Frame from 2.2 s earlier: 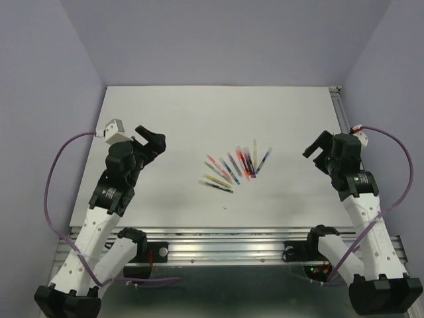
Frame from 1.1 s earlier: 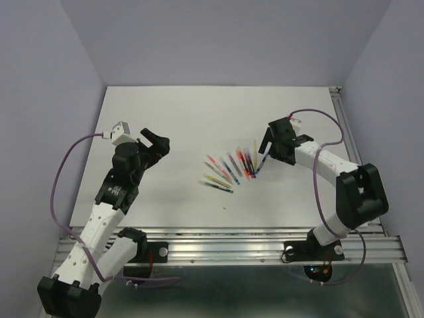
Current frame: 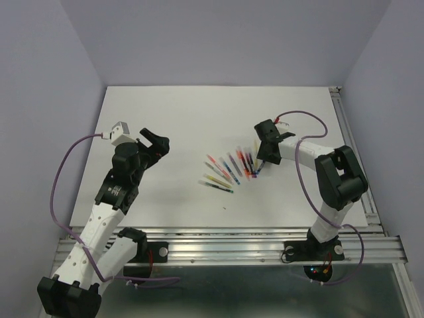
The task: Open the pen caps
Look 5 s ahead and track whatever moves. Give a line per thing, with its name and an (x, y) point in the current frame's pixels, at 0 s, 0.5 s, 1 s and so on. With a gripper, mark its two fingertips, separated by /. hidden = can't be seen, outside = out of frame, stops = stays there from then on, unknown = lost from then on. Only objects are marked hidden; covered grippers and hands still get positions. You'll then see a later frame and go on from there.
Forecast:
blue pen: (263, 162) (265, 163) (265, 164) (250, 166) (236, 178) (233, 179) (230, 179) (228, 176) (225, 174) (227, 185) (240, 194)
translucent bluish pen cap: hidden hidden hidden (244, 151) (226, 161) (223, 163) (221, 164) hidden hidden hidden (184, 134)
robot's left gripper: (150, 150)/(167, 138) (150, 150)/(167, 139) (152, 151)/(168, 139) (186, 154)/(200, 151) (210, 156)/(221, 156) (216, 157)/(225, 156) (220, 156)/(227, 156) (222, 155)/(224, 155) (220, 153)/(222, 153) (217, 151)/(218, 151) (184, 127)/(186, 126)
robot's right gripper: (264, 158)/(273, 161) (265, 161)/(268, 162) (270, 160)/(271, 161) (244, 168)/(245, 167) (233, 177)/(234, 177) (230, 178)/(230, 177) (227, 178)/(227, 178) (225, 174)/(225, 174) (221, 174)/(222, 172) (215, 175)/(216, 175) (223, 203)/(224, 202)

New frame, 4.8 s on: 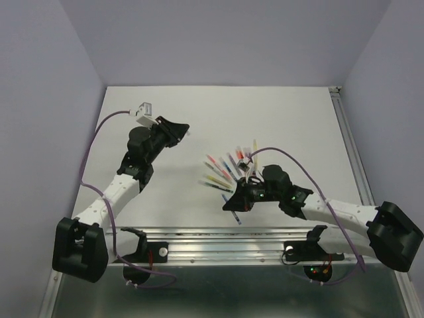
blue pen: (231, 209) (258, 164) (280, 158) (279, 156) (278, 156) (274, 155) stops
translucent bluish pen cap: (187, 131) (178, 140) (177, 148) stops
robot's left gripper: (186, 126)/(188, 125) (176, 137)/(179, 136) (174, 149)/(177, 148) (174, 148)/(178, 147) (169, 150)/(185, 146) (169, 135)/(188, 131) (164, 139)/(183, 133) (166, 145)/(185, 138) stops
robot's right gripper: (222, 208)/(222, 208) (252, 160)/(253, 161) (279, 155)/(280, 156) (280, 152)/(281, 152) (277, 151)/(286, 153) (270, 141)/(291, 145) (257, 132)/(277, 133) (255, 136)/(267, 138) (256, 143)/(264, 144) (254, 146)/(260, 146) (254, 149)/(258, 149)

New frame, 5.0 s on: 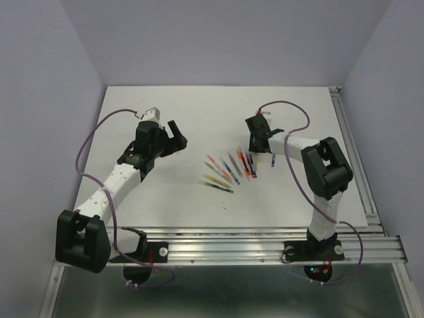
yellow pen: (256, 155) (256, 157) (255, 158) (242, 170) (236, 173) (233, 171) (231, 172) (237, 199) (240, 194) (242, 189) (244, 192)
translucent yellowish pen cap: hidden hidden (252, 143) (234, 156) (228, 160) (226, 157) hidden hidden hidden (174, 153) (174, 153)
pale peach pen cap: (256, 168) (256, 169) (258, 171) (250, 184) (244, 187) (239, 185) (239, 187) (244, 211) (246, 207) (246, 202) (250, 205)
robot's left gripper: (167, 147)/(186, 140) (167, 147)/(186, 140) (179, 150)/(196, 146) (214, 153)/(230, 151) (223, 154)/(234, 151) (229, 151)/(229, 151) (226, 152)/(227, 151) (174, 123)/(174, 122) (166, 150)/(167, 149) (169, 155)/(170, 154) (166, 156)/(174, 152)
robot's right gripper: (254, 149)/(258, 149) (255, 149)/(257, 149) (255, 146)/(257, 146) (233, 166)/(234, 166) (228, 164)/(229, 164) (227, 163)/(227, 162) (223, 166)/(223, 166) (228, 195)/(229, 194) (231, 186)/(231, 186) (235, 186)/(235, 185) (237, 186)/(238, 186)

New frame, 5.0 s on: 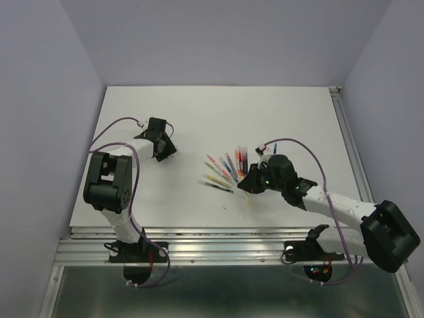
yellow pen: (244, 192) (246, 187) (253, 165) (255, 162) (256, 160) (256, 158) (259, 147) (268, 138) (259, 148) (258, 148) (255, 150)
pale peach pen cap: (250, 205) (250, 201) (248, 181) hidden hidden hidden hidden hidden hidden hidden hidden
robot's left gripper: (166, 156)/(174, 152) (163, 143)/(180, 133) (216, 166)/(230, 170) (242, 176)/(256, 182) (250, 175)/(260, 180) (251, 175)/(253, 176) (242, 183)/(244, 184) (230, 192)/(241, 197) (248, 169)/(263, 175) (254, 171)/(261, 174) (253, 173)/(254, 173)
robot's right gripper: (237, 186)/(238, 186) (238, 179)/(239, 179) (251, 155)/(252, 155) (255, 151)/(256, 152) (254, 152)/(255, 153) (254, 151)/(255, 152) (256, 139)/(258, 140) (268, 127)/(269, 127) (258, 138)/(259, 139) (256, 140)/(257, 141) (255, 141)/(256, 142)

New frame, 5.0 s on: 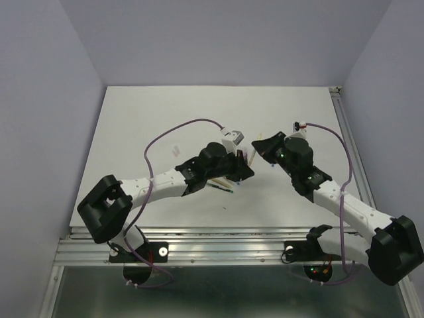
yellow pen: (255, 150) (272, 121) (271, 135) (269, 154) stops
robot's left gripper: (253, 173)/(254, 173) (240, 207)/(241, 207) (203, 164)/(204, 163) (192, 166)/(194, 166) (192, 165)/(194, 165) (190, 163)/(192, 162) (183, 161)/(185, 160) (180, 159)/(183, 158) (175, 159)/(191, 154) (170, 146)/(189, 141) (171, 153)/(189, 147)
robot's right gripper: (255, 141)/(256, 142) (273, 113)/(274, 114) (270, 131)/(272, 132) (269, 151)/(271, 152) (269, 148)/(272, 149) (268, 137)/(276, 140) (269, 137)/(290, 143) (271, 140)/(291, 145) (271, 142)/(292, 147) (254, 150)/(275, 153) (249, 152)/(269, 154)

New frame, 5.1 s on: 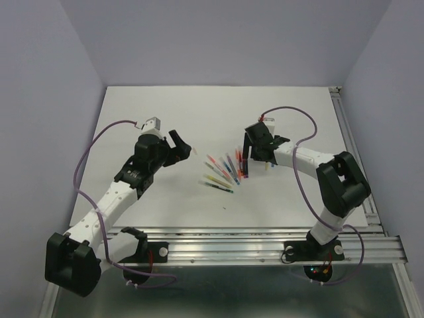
dark purple pen: (246, 163) (246, 163) (247, 163) (248, 163) (249, 163) (250, 165) (242, 173) (228, 182) (226, 183) stops
robot's left gripper: (171, 153)/(190, 147) (173, 152)/(191, 146) (173, 152)/(191, 147) (173, 153)/(192, 147) (173, 153)/(192, 147) (175, 153)/(193, 148) (187, 160)/(203, 155) (210, 168)/(223, 165) (217, 165)/(221, 164) (220, 166)/(220, 165) (216, 162)/(218, 161)
robot's right gripper: (249, 154)/(268, 155) (247, 156)/(264, 157) (246, 155)/(262, 156) (248, 156)/(256, 157) (247, 161)/(251, 161) (251, 164)/(252, 164) (236, 173)/(237, 173) (223, 179)/(223, 178) (222, 181)/(222, 180) (219, 182)/(221, 180) (217, 181)/(217, 180)

